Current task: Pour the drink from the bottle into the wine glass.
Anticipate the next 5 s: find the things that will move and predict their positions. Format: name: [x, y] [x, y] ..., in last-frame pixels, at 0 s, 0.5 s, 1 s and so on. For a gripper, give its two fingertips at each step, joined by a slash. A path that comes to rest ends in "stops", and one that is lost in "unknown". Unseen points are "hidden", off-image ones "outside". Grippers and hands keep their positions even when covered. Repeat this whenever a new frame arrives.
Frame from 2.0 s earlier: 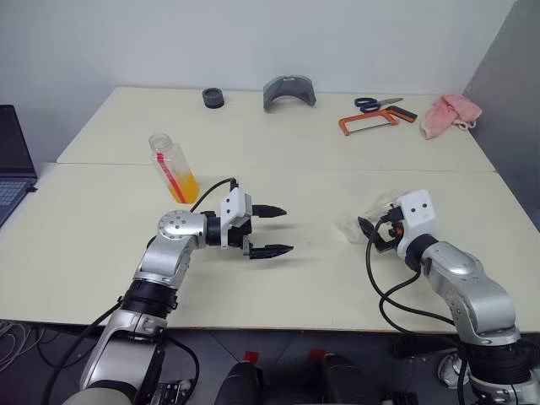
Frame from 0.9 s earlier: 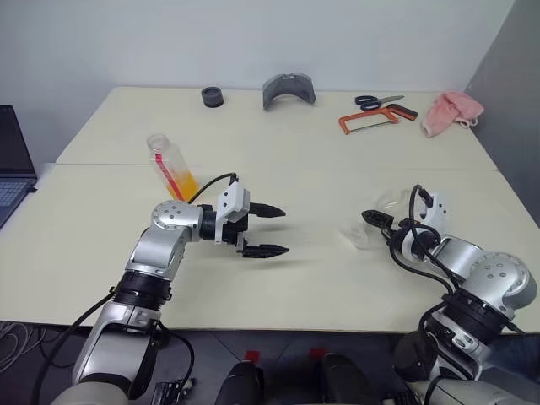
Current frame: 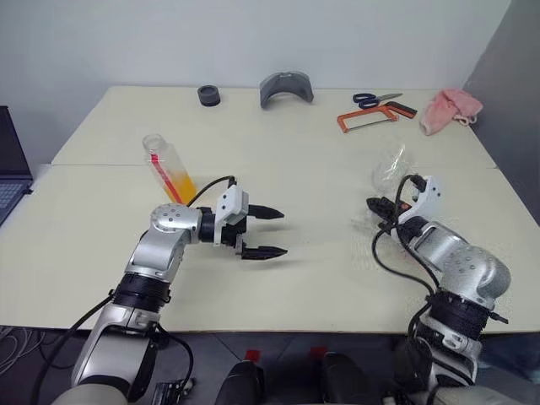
clear wine glass: [386, 183] [376, 198] [327, 168] [289, 172] [295, 172] stops
clear bottle with red stripe: [174, 170] [174, 170] [174, 170] [174, 170] [174, 170] [174, 170] [174, 170] [174, 170] [174, 169] [188, 159] [223, 129]
left gripper: [284, 216]/[288, 251] [278, 215]/[285, 249] [255, 184]/[275, 211] [236, 192]/[262, 215] [215, 200]/[245, 217] [188, 213]/[223, 221] [155, 206]/[196, 206] [148, 181]/[190, 182] [151, 165]/[186, 167] [171, 150]/[201, 153] [213, 116]/[238, 132]
right gripper: [370, 200]/[366, 200] [362, 215]/[357, 215] [316, 184]/[310, 184] [287, 189]/[282, 190] [299, 197]/[283, 211] [305, 209]/[286, 236] [306, 209]/[285, 241] [301, 206]/[280, 239] [297, 205]/[275, 239] [306, 195]/[282, 229] [326, 175]/[299, 206]

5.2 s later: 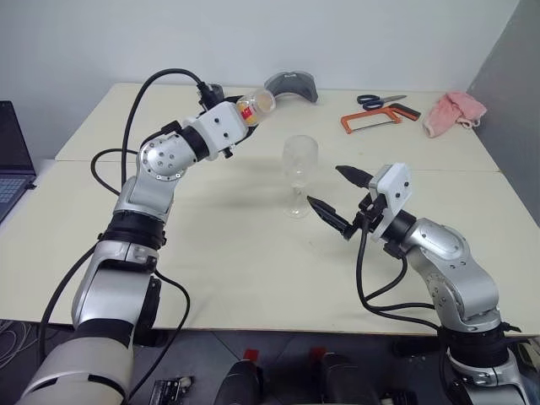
clear bottle with red stripe: [241, 114] [251, 105] [260, 95] [260, 89] [261, 87] [263, 82] [260, 81] [257, 80] [257, 80] [258, 81] [240, 77]
left gripper: [235, 98]/[257, 122] [251, 102]/[266, 101] [266, 105]/[274, 79] [267, 100]/[276, 74] [268, 99]/[277, 73] [271, 94]/[280, 68] [268, 94]/[276, 68] [265, 94]/[272, 67] [266, 93]/[268, 66] [269, 91]/[262, 64] [236, 59]/[257, 81]
right gripper: [335, 167]/[306, 196] [340, 165]/[311, 192] [345, 164]/[316, 189] [347, 165]/[317, 190] [348, 169]/[319, 195] [351, 170]/[321, 197] [351, 171]/[322, 197] [350, 171]/[322, 197] [350, 171]/[321, 197] [348, 170]/[320, 197] [343, 171]/[315, 199]

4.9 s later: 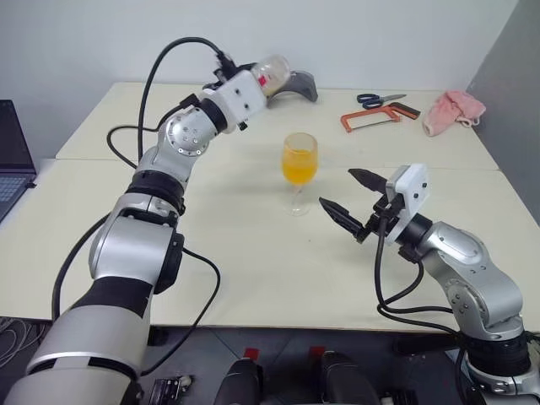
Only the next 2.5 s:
clear bottle with red stripe: [259, 82] [186, 144] [173, 167] stops
left gripper: [272, 89]/[257, 63] [170, 131]/[199, 137] [155, 155]/[185, 158] [154, 159]/[194, 163] [149, 184]/[189, 187] [146, 210]/[186, 213]
right gripper: [348, 170]/[319, 197] [305, 176]/[280, 209] [285, 179]/[262, 212] [281, 182]/[258, 216] [319, 197]/[292, 222] [355, 209]/[324, 223]

